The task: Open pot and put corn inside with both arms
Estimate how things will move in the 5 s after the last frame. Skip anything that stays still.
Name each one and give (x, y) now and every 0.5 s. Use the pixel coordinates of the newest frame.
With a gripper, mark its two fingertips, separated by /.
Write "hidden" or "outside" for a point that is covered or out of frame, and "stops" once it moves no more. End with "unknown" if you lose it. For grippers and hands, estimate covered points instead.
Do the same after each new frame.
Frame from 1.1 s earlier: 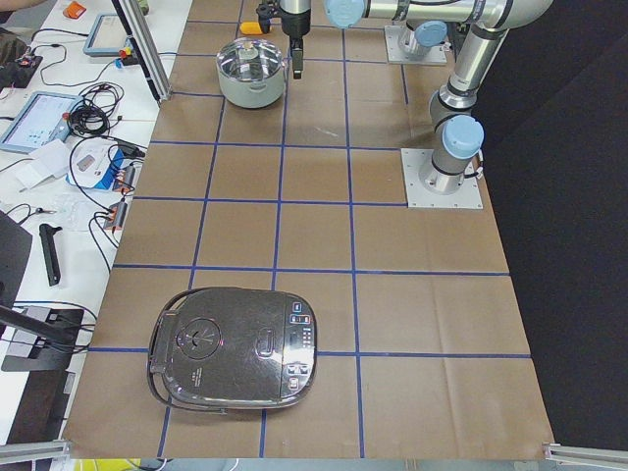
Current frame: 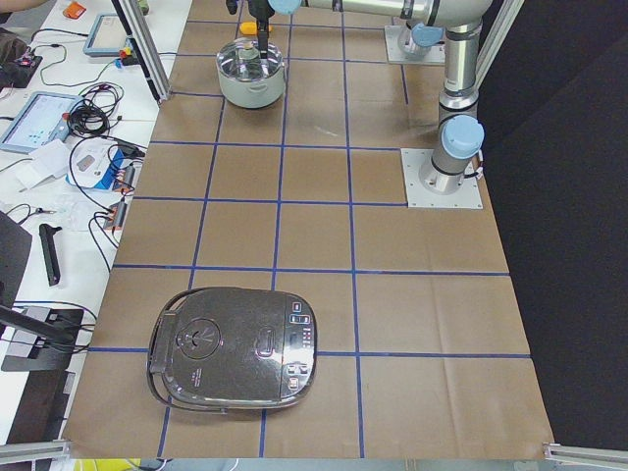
glass pot lid: (250, 59) (250, 59) (250, 59) (249, 56) (248, 53) (244, 89) (239, 125) (248, 157) (258, 178) stops
yellow corn cob: (255, 28) (255, 28) (255, 28) hidden hidden hidden hidden hidden (249, 73) stops
right gripper: (263, 58)/(264, 49) (256, 57)/(257, 50) (249, 57)/(250, 51) (249, 52)/(250, 48) (249, 48)/(250, 44) (243, 85)/(244, 81) (236, 123)/(237, 117) (246, 154)/(247, 148) (258, 168)/(259, 162) (260, 146)/(261, 138) (273, 121)/(274, 113)
left gripper: outside outside outside outside outside outside (249, 46)/(250, 41) (249, 61)/(250, 56) (249, 72)/(250, 67) (250, 56)/(251, 49) outside

